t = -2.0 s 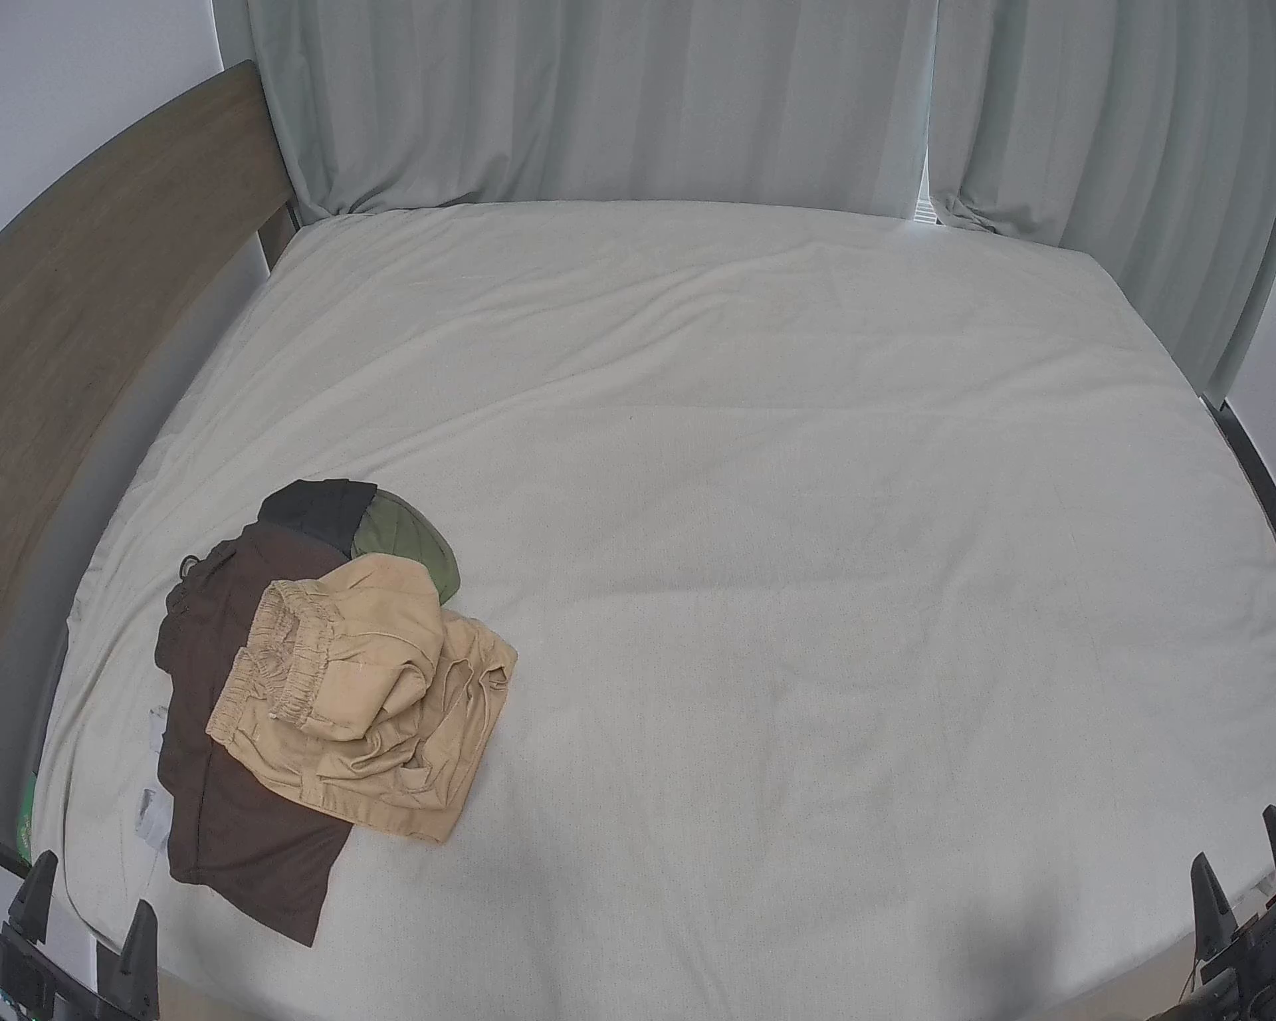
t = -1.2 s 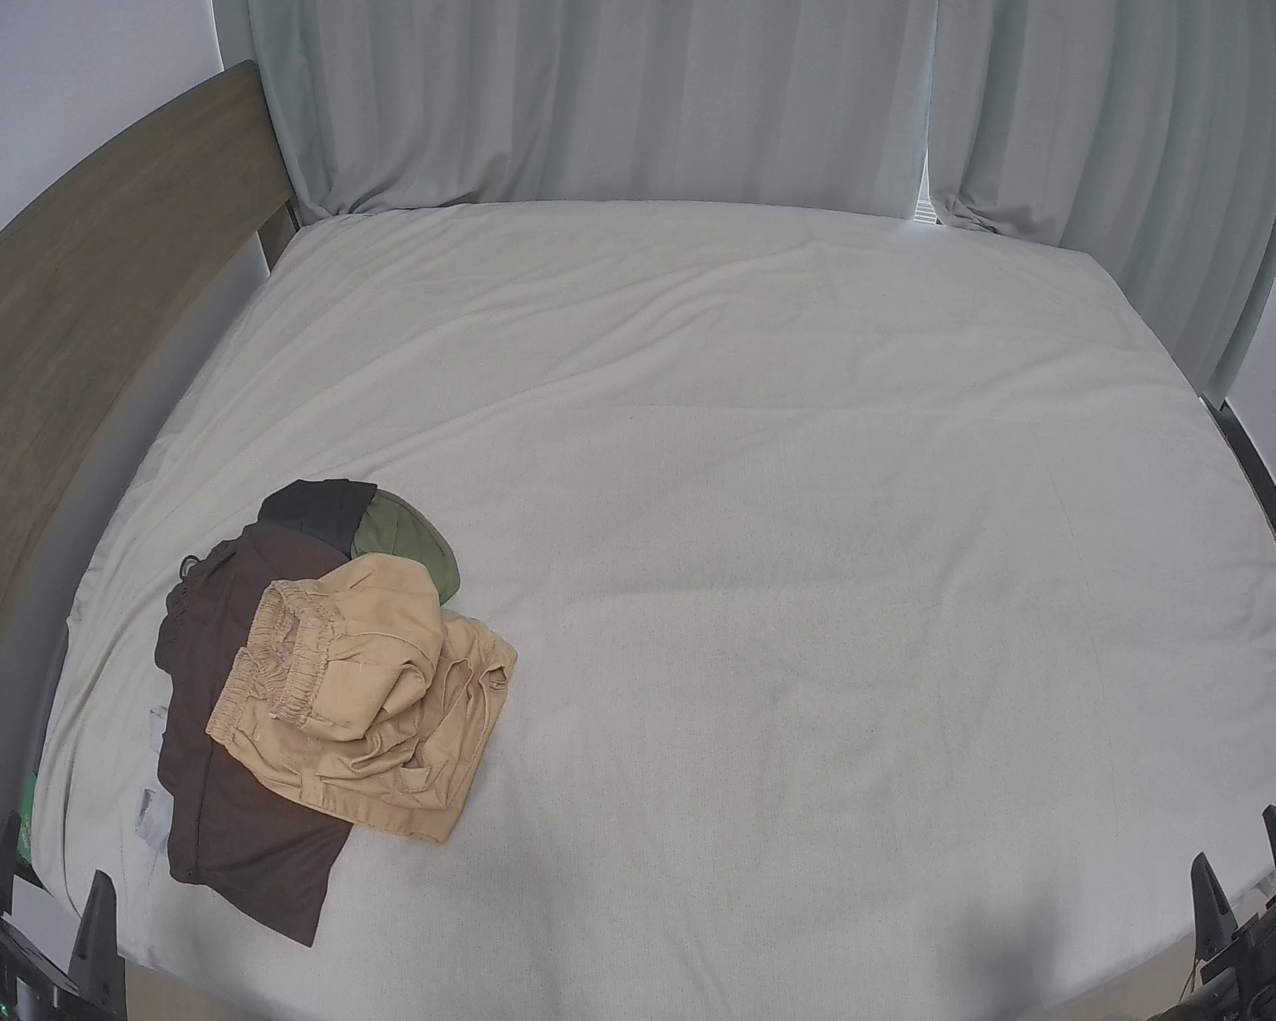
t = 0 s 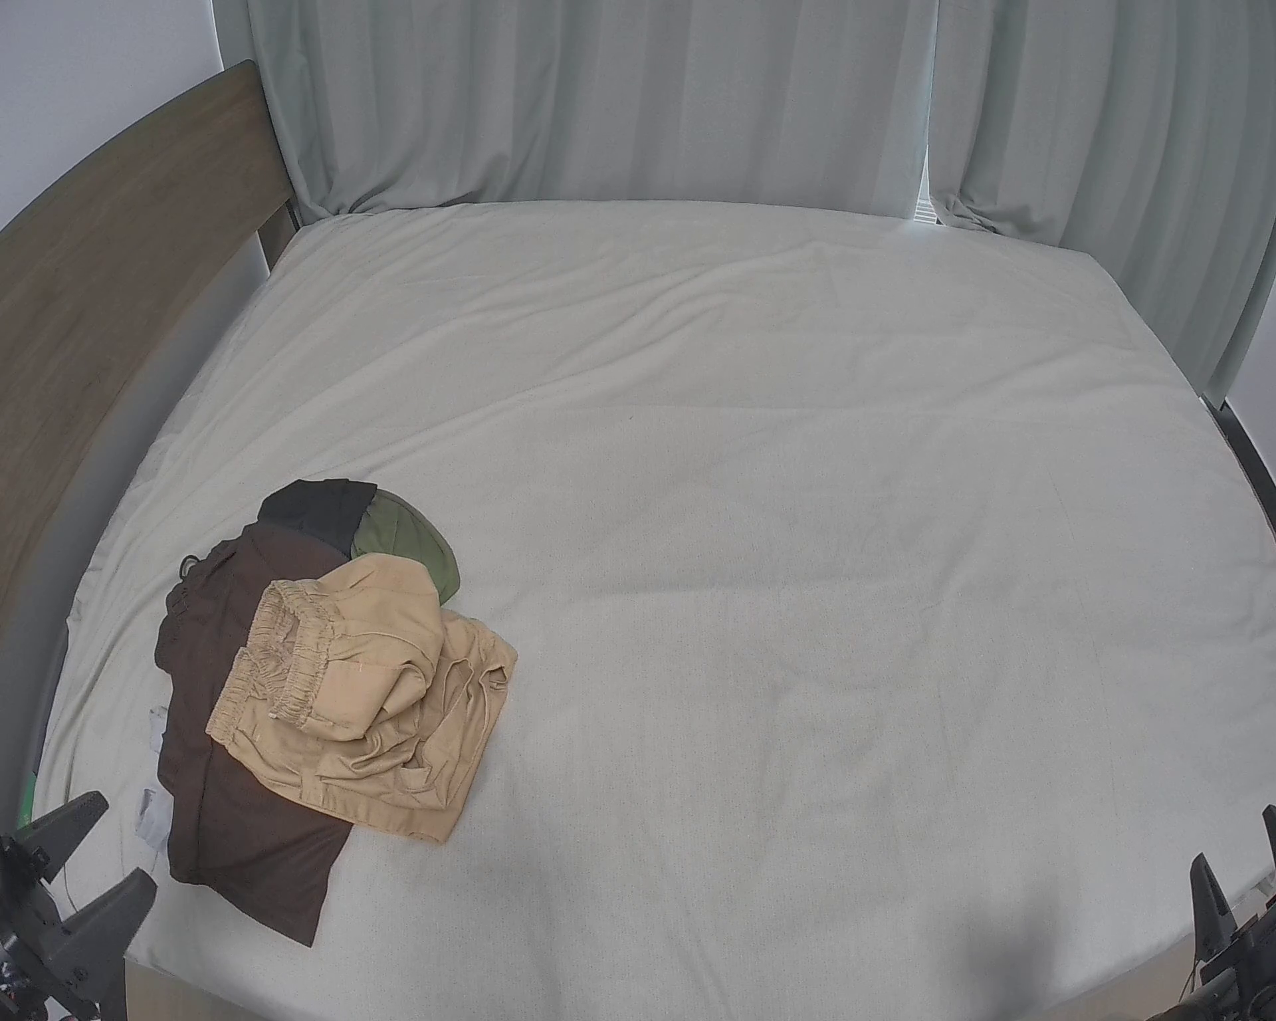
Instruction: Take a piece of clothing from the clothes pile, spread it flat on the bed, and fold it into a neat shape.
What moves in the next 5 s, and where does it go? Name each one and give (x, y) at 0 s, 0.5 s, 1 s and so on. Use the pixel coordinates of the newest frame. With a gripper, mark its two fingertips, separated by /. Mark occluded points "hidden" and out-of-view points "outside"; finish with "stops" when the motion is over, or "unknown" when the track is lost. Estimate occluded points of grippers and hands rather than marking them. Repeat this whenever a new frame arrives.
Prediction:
robot's left gripper: (99, 795)/(143, 874) (128, 775)/(156, 857) (184, 694)/(216, 744) (208, 641)/(232, 650) (234, 625)/(263, 616) (249, 636)/(283, 630) (268, 627)/(303, 617) (287, 640)/(324, 631) (327, 652)/(365, 646) (344, 653)/(383, 652) (363, 661)/(369, 660)

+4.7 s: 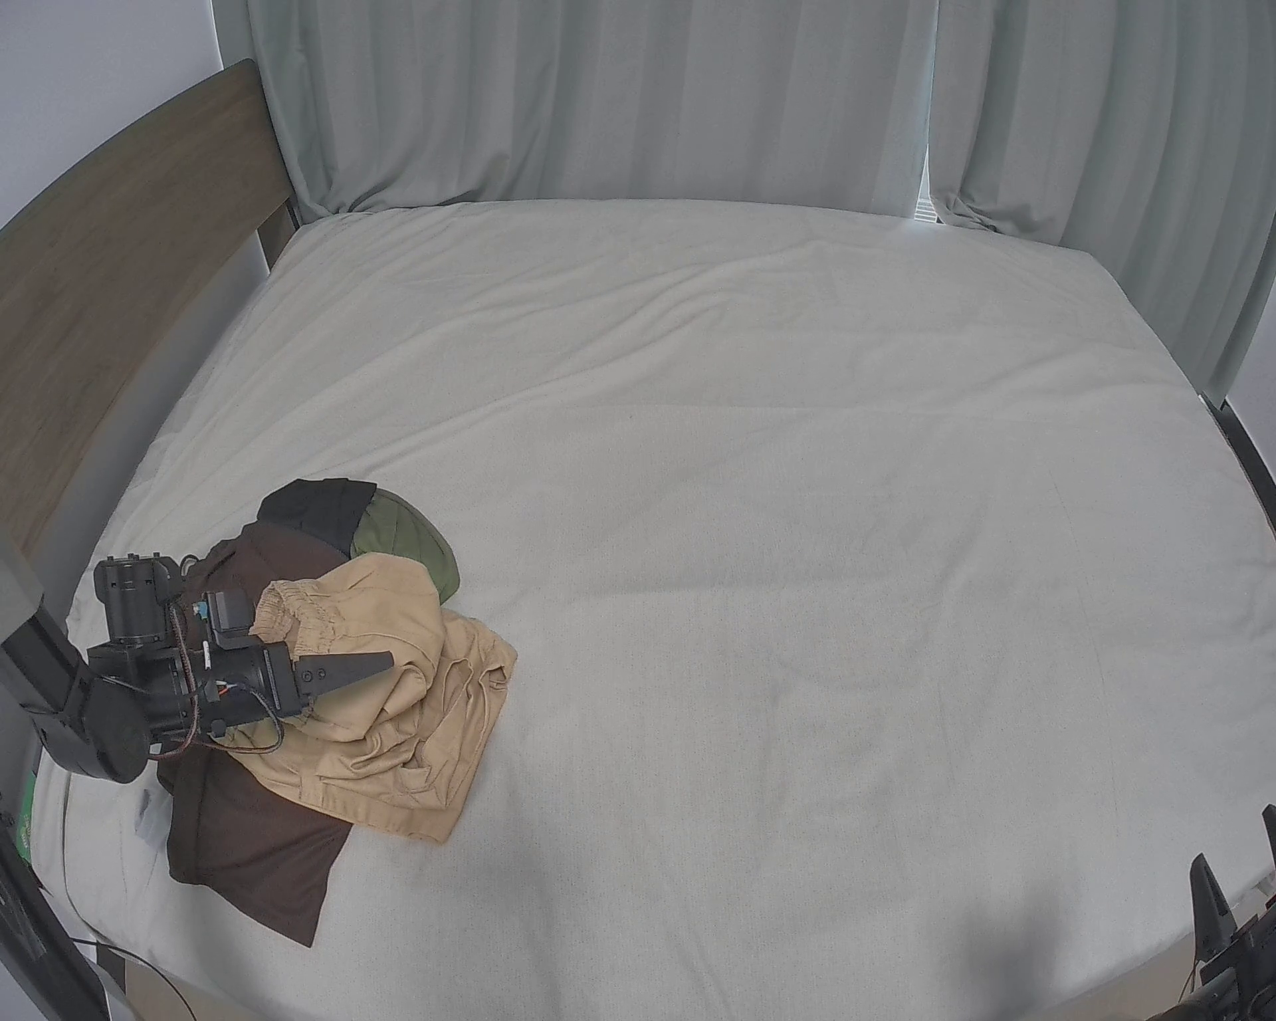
tan drawstring trousers: (365, 696) (367, 696) (372, 696) (378, 696) (384, 697) (403, 698) (451, 693) (519, 688) (585, 698) (657, 719) (790, 737)
robot's left gripper: (348, 660)/(386, 658) (365, 662)/(367, 662) (364, 648)/(366, 648) (359, 610)/(361, 610) (365, 605)/(367, 605) (363, 574)/(365, 573) (414, 529)/(415, 525) (498, 459)/(501, 453) (635, 478)/(638, 472) (725, 515)/(730, 510) (932, 524)/(937, 518)

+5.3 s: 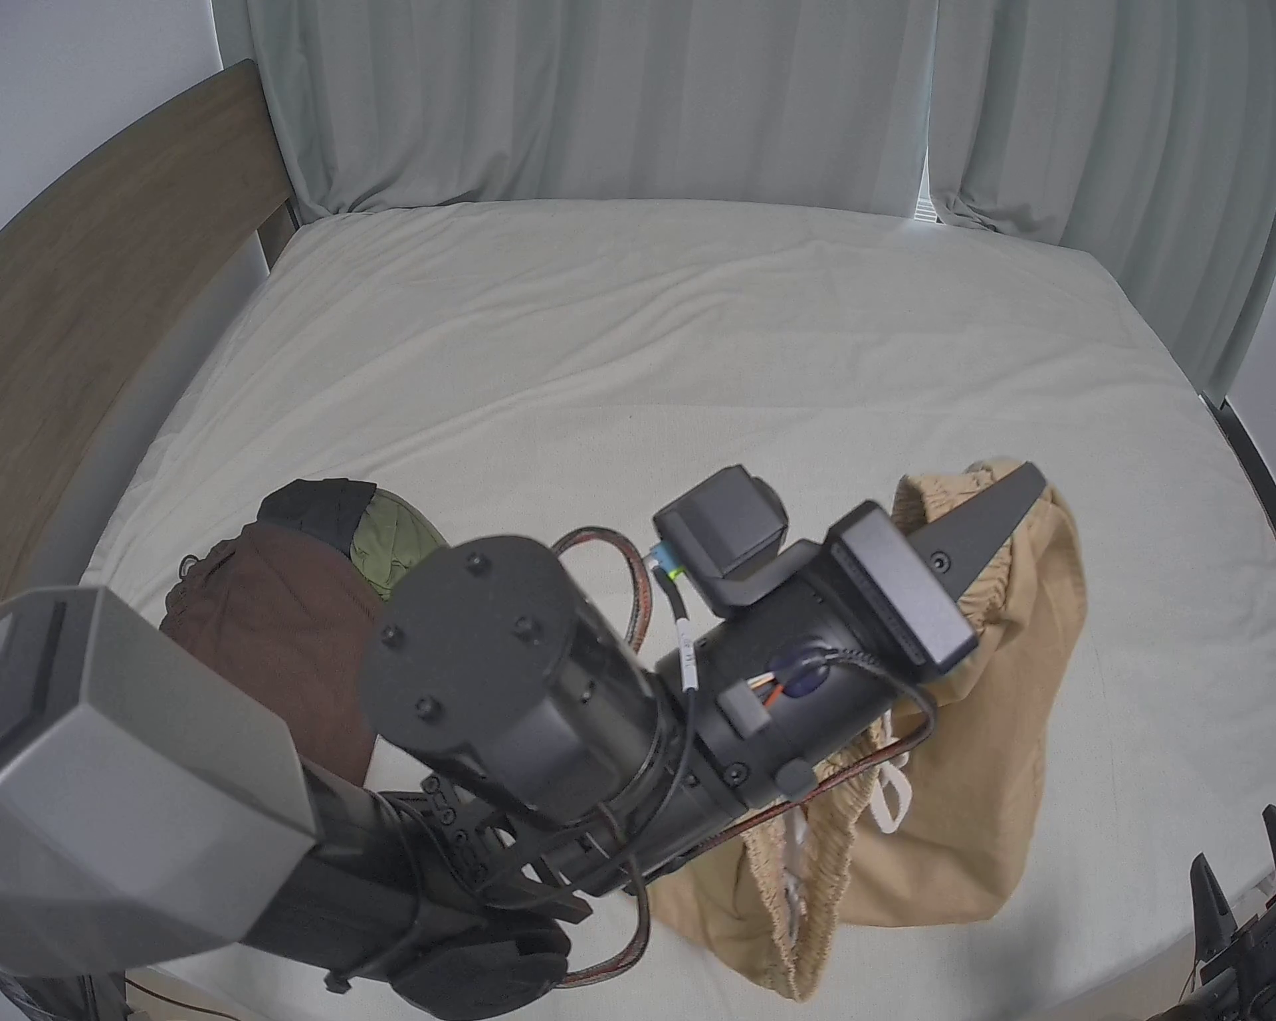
tan drawstring trousers: (897, 746) (888, 738) (853, 739) (733, 763) (692, 745) (675, 745) stops
robot's left gripper: (1030, 479)/(1036, 473) (1051, 267)/(1054, 254) (872, 580)/(877, 574) (654, 614)/(659, 611) (544, 585)/(548, 582) (492, 593)/(496, 592) (492, 596)/(497, 594) (492, 583)/(496, 581) stops
robot's right gripper: (1204, 850)/(1270, 805) (1204, 850)/(1270, 805) (1204, 850)/(1270, 805) (1204, 850)/(1270, 805) (1204, 850)/(1270, 805) (1204, 850)/(1270, 805) (1204, 850)/(1270, 805) (1207, 848)/(1272, 802) (1261, 780)/outside (1219, 731)/(1261, 674) (1140, 754)/(1172, 673)

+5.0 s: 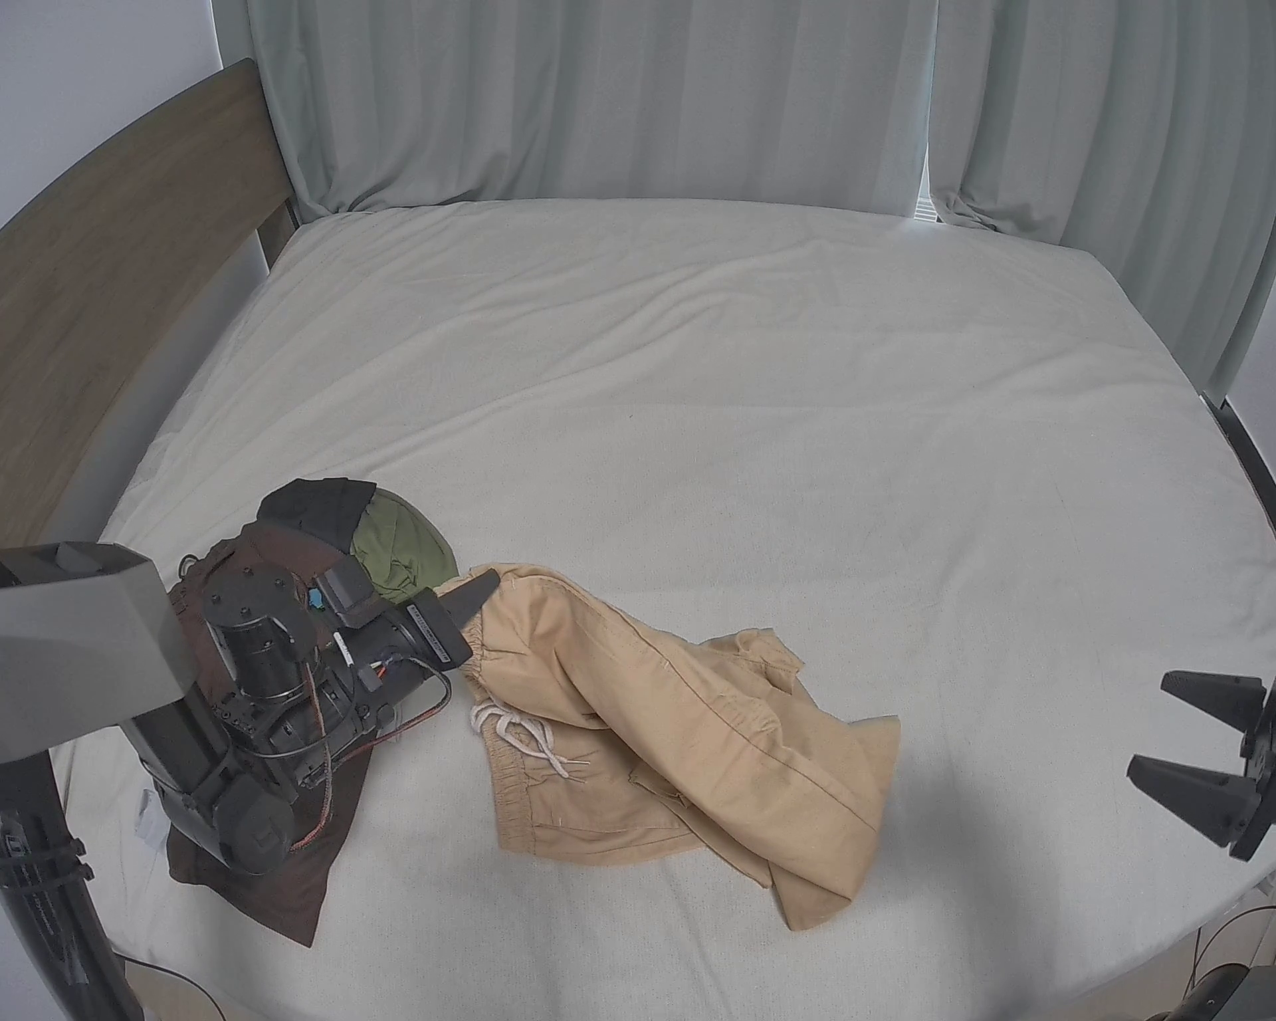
robot's left gripper: (489, 577)/(493, 575) (497, 586)/(502, 584) (491, 586)/(495, 584) (486, 584)/(490, 582) (468, 577)/(473, 575) stops
robot's right gripper: (1140, 754)/(1172, 673) (1060, 708)/(1091, 653) (988, 760)/(1028, 725) (929, 783)/(977, 760) (886, 818)/(934, 803) (844, 839)/(890, 832) (809, 858)/(857, 852) (801, 837)/(847, 831) (825, 821)/(862, 818) (842, 823)/(854, 823) (859, 809)/(861, 809)

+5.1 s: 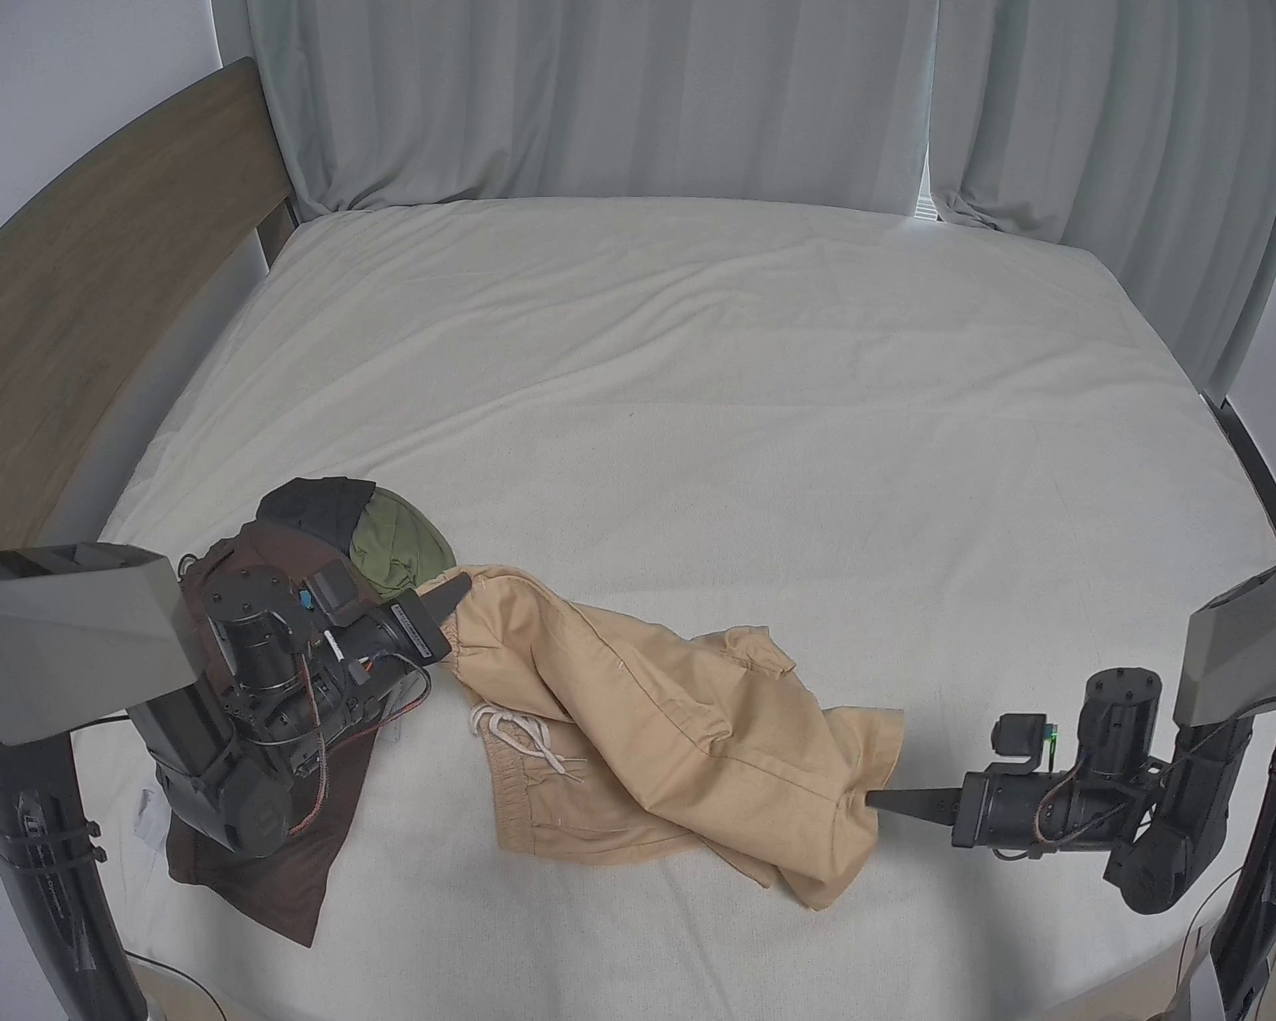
tan drawstring trousers: (666, 734) (668, 733) (670, 732) (668, 734) (666, 731) (666, 729) (665, 727) (664, 721) (663, 709) (662, 699) (665, 694)
robot's left gripper: (461, 580)/(465, 578) (453, 581)/(458, 579) (455, 584)/(458, 583) (455, 585)/(460, 583) (456, 585)/(460, 583) (457, 585)/(461, 584) (455, 583)/(459, 581) (456, 579)/(460, 577) (456, 537)/(460, 535) (460, 526)/(465, 525) (463, 520)/(467, 519)
robot's right gripper: (869, 794)/(871, 794) (947, 728)/(948, 728) (888, 777)/(898, 768) (845, 818)/(863, 795) (837, 810)/(850, 776) (831, 791)/(847, 757) (832, 770)/(840, 760) (844, 760)/(846, 758) (867, 703)/(868, 701) (892, 659)/(894, 657) (905, 643)/(906, 641)

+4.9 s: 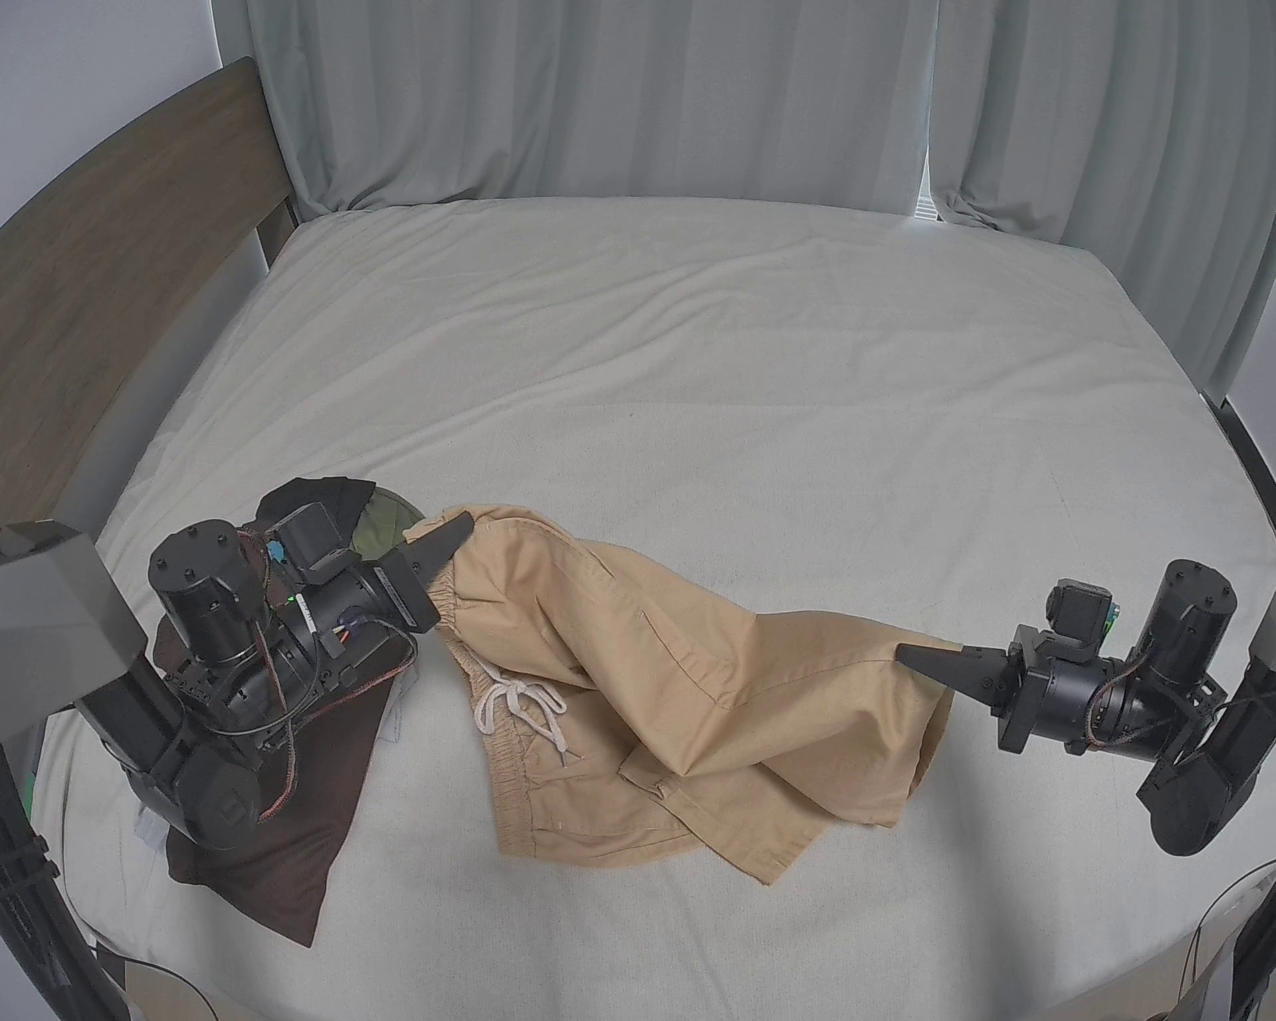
tan drawstring trousers: (664, 696) (670, 688) (676, 675) (681, 661) (685, 649) (689, 632) (690, 625) (689, 624) (687, 620) (685, 611) (679, 605)
robot's left gripper: (462, 519)/(467, 518) (462, 519)/(467, 519) (450, 505)/(455, 504) (446, 497)/(450, 497) (439, 495)/(443, 494) (422, 481)/(427, 480) (417, 479)/(421, 478) (410, 480)/(414, 479) (404, 478)/(408, 477) (414, 463)/(418, 463) (423, 455)/(427, 454)
robot's right gripper: (902, 646)/(903, 644) (918, 620)/(919, 618) (941, 588)/(942, 586) (963, 561)/(963, 559) (983, 538)/(984, 537) (1005, 514)/(1006, 513) (1017, 502)/(1018, 501) (1019, 499)/(1020, 498) (1017, 500)/(1018, 499) (1005, 461)/(1006, 461) (977, 436)/(979, 436)

